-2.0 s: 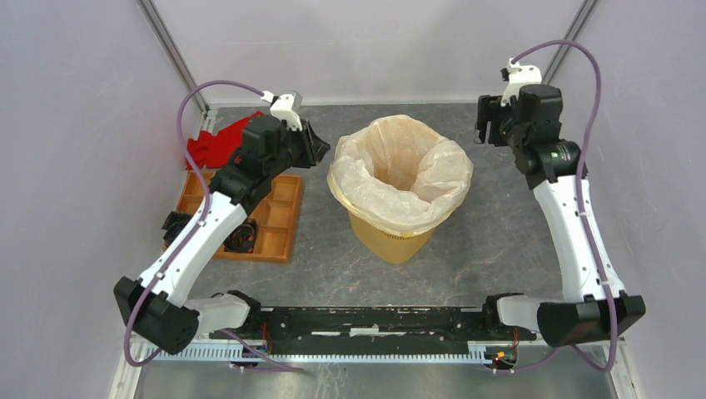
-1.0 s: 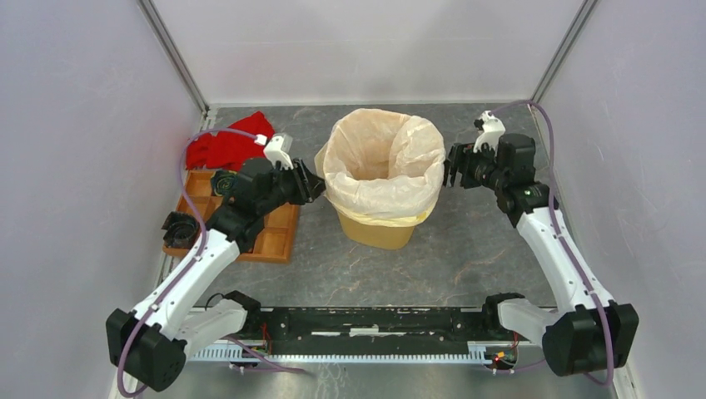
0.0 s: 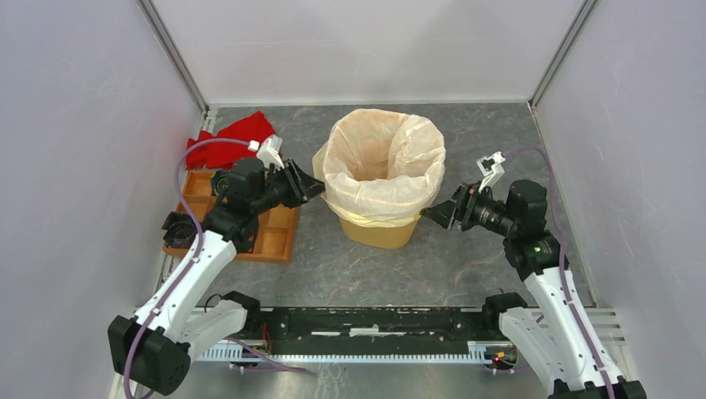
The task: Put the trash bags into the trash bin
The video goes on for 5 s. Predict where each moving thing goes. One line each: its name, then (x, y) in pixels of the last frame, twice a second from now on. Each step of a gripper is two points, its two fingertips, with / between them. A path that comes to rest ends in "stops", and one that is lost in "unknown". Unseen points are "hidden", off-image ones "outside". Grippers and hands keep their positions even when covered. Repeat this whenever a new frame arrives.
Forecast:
robot's left gripper: (321, 188)/(328, 186) (327, 193)/(329, 192) (329, 202)/(329, 202) (330, 213)/(330, 213) (318, 211)/(327, 208) (317, 209)/(330, 204) (307, 207)/(323, 202) (287, 163)/(298, 150) (326, 159)/(335, 151) (336, 164)/(338, 162) (330, 165)/(336, 159)
robot's right gripper: (422, 210)/(436, 207) (421, 210)/(433, 206) (421, 211)/(431, 207) (424, 238)/(434, 236) (414, 222)/(426, 214) (405, 218)/(415, 217) (425, 230)/(445, 227) (470, 172)/(492, 177) (440, 165)/(450, 164) (437, 180)/(441, 181) (443, 168)/(460, 168)

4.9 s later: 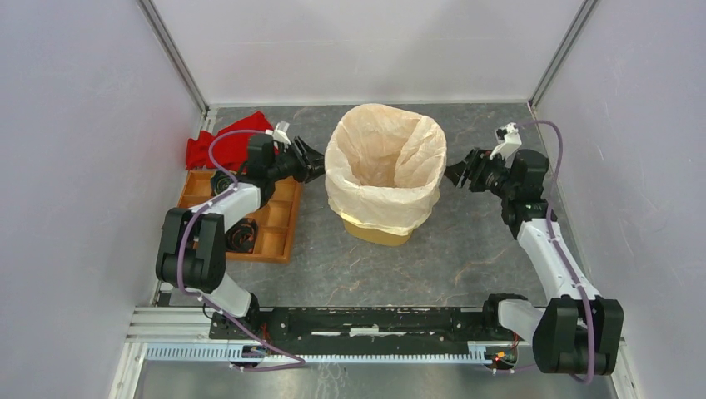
yellow trash bin: (384, 176) (385, 177) (385, 177) (387, 175) (390, 173) (382, 173) (364, 174) (375, 168) (372, 166) (373, 171) (374, 173)
translucent cream trash bag: (385, 168) (386, 170) (386, 170) (388, 166) (391, 164) (382, 165) (364, 166) (375, 162) (372, 159) (371, 164) (372, 166)
robot's left gripper: (330, 168)/(335, 162) (341, 180)/(343, 177) (343, 179)/(343, 178) (341, 168)/(346, 161) (347, 165)/(358, 156) (290, 161)/(311, 146) (284, 202)/(305, 190) (305, 197)/(325, 184) (316, 167)/(335, 153) (307, 167)/(329, 156) (294, 182)/(311, 170)
robot's right gripper: (444, 169)/(460, 170) (432, 189)/(434, 189) (438, 180)/(437, 183) (440, 152)/(449, 155) (444, 175)/(453, 177) (439, 183)/(461, 181) (381, 227)/(402, 213) (456, 182)/(487, 183) (422, 164)/(447, 161) (434, 189)/(456, 186) (427, 200)/(441, 195)

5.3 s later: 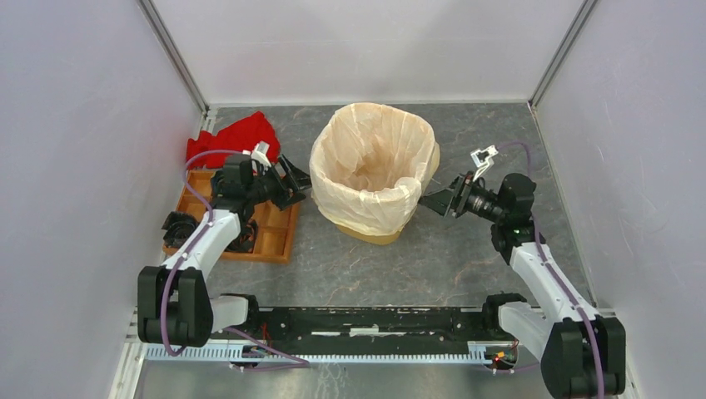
robot's left gripper: (305, 195)/(318, 181) (311, 198)/(320, 187) (318, 201)/(319, 198) (318, 198)/(318, 198) (319, 202)/(319, 202) (324, 210)/(327, 207) (298, 201)/(313, 190) (309, 194)/(323, 185) stops
robot's right gripper: (417, 199)/(427, 195) (415, 220)/(415, 220) (415, 221)/(415, 221) (430, 192)/(443, 189) (439, 165)/(453, 164) (393, 118)/(417, 103) (370, 162)/(375, 156) (382, 186)/(382, 186) (383, 199)/(383, 199) (388, 213)/(389, 211) (390, 212)/(394, 207)

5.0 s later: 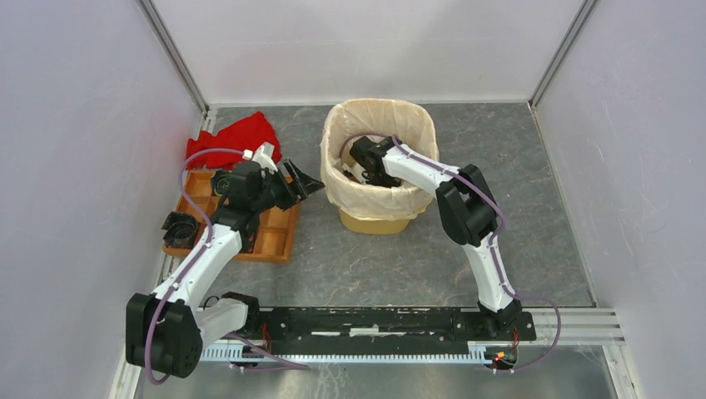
yellow trash bin: (378, 166) (372, 161) (372, 162) (372, 163) (372, 163) (404, 151) (442, 136) (460, 130) (462, 129) (471, 123) (496, 107)
translucent cream trash bag: (378, 159) (372, 153) (372, 154) (372, 155) (372, 155) (404, 142) (443, 125) (461, 120) (463, 120) (473, 114) (499, 95)
robot's left gripper: (307, 194)/(323, 185) (304, 199)/(320, 190) (298, 203)/(317, 194) (290, 197)/(313, 194) (304, 198)/(325, 205) (326, 189)/(347, 202) (397, 168)/(413, 186) (395, 191)/(414, 204) (305, 176)/(335, 189) (274, 185)/(307, 194) (277, 185)/(310, 195)
robot's right gripper: (390, 212)/(394, 207) (373, 184)/(385, 172) (370, 176)/(385, 162) (406, 170)/(437, 145) (425, 207)/(453, 181) (448, 208)/(480, 181) (457, 201)/(492, 179) (442, 192)/(477, 175) (398, 209)/(425, 192) (412, 195)/(437, 182) (446, 171)/(472, 162)

